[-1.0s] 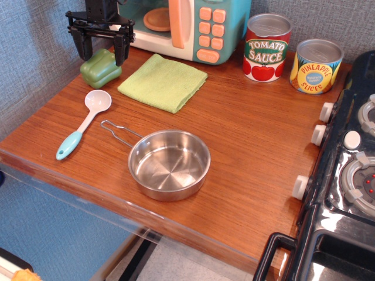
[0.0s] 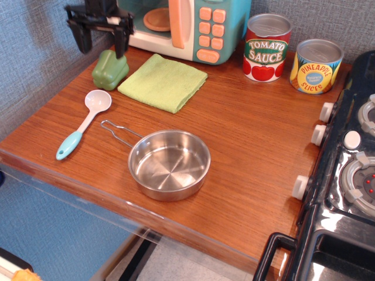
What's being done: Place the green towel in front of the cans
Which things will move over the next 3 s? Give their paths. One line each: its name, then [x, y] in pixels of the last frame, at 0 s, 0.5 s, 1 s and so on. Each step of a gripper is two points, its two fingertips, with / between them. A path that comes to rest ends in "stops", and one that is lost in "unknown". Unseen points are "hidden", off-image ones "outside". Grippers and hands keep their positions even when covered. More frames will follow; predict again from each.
green towel: [163, 83] [163, 83] [163, 83] [166, 83] [171, 84] [252, 112] [282, 126]
black robot gripper: [86, 53]/[120, 57] [104, 49]/[137, 56] [139, 64]/[169, 74] [147, 81]/[176, 91] [151, 84]/[181, 94] [232, 106]/[264, 120] [268, 116]/[306, 131]

